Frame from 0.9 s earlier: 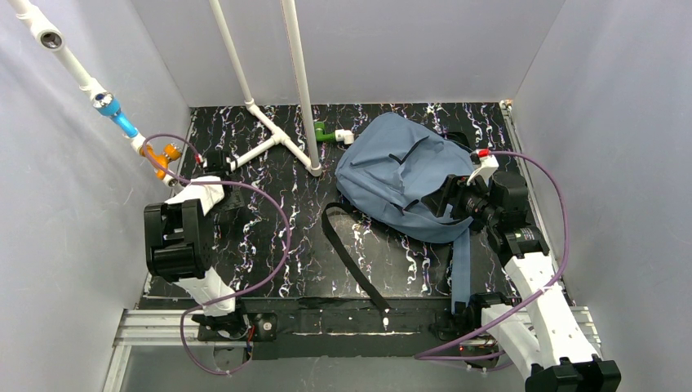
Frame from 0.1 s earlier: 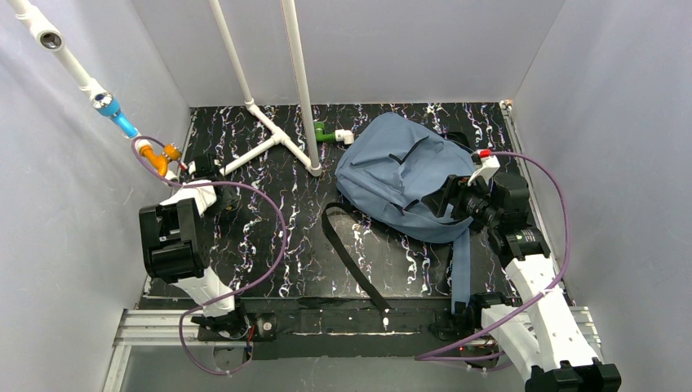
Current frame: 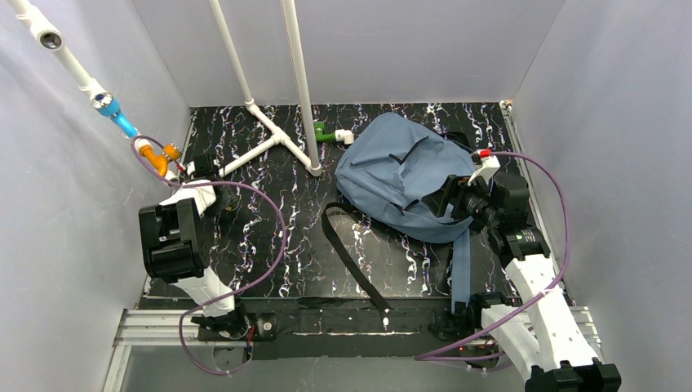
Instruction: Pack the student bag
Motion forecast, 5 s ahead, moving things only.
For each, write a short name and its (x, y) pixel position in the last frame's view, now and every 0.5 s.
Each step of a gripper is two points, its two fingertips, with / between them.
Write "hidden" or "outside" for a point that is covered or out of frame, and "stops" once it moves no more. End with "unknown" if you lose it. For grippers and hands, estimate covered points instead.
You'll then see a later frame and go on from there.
white marker with yellow cap: hidden hidden hidden (299, 217) (296, 216) (294, 205) (339, 214) (371, 231) (379, 237) (381, 240) (419, 201)
white pipe frame with taps: (205, 102) (205, 102) (204, 107) (196, 123) (193, 127) stops
robot's left gripper: (216, 213)/(226, 206) (221, 210)/(222, 209) (247, 222)/(248, 221) (305, 230)/(306, 230) (301, 233)/(302, 233) (293, 213)/(295, 213) (344, 232)/(345, 233) (364, 247)/(365, 248) (369, 253)/(370, 254) (363, 244)/(370, 250) (327, 211)/(355, 225)
robot's right gripper: (423, 197)/(443, 196) (423, 197)/(443, 196) (422, 201)/(448, 201) (420, 201)/(444, 204) (417, 201)/(440, 204) (417, 201)/(440, 205) (400, 206)/(419, 206) (381, 227)/(391, 229) (383, 230)/(385, 231) (386, 228)/(388, 229) (436, 176)/(440, 177)

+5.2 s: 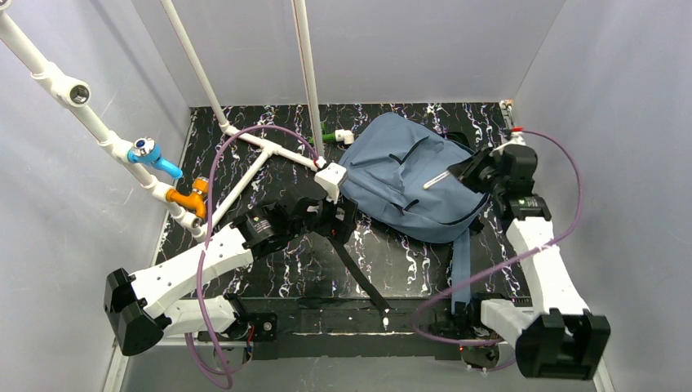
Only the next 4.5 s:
white marker with yellow cap: (441, 178) (441, 148) hidden hidden hidden hidden hidden hidden hidden hidden
robot's left gripper: (327, 211)/(355, 225) (330, 220)/(356, 233) (331, 221)/(357, 233) (338, 216)/(363, 229) (352, 200)/(377, 206) (354, 196)/(372, 195) (366, 200)/(377, 199) (366, 198)/(377, 198) (366, 198)/(377, 197) (386, 179)/(397, 184)
robot's right gripper: (450, 168)/(453, 170) (456, 140)/(457, 143) (407, 141)/(409, 146) (416, 142)/(426, 156) (412, 144)/(413, 145) (405, 149)/(409, 152) (395, 143)/(413, 141) (378, 160)/(394, 150) (391, 164)/(396, 160) (396, 155)/(396, 155)

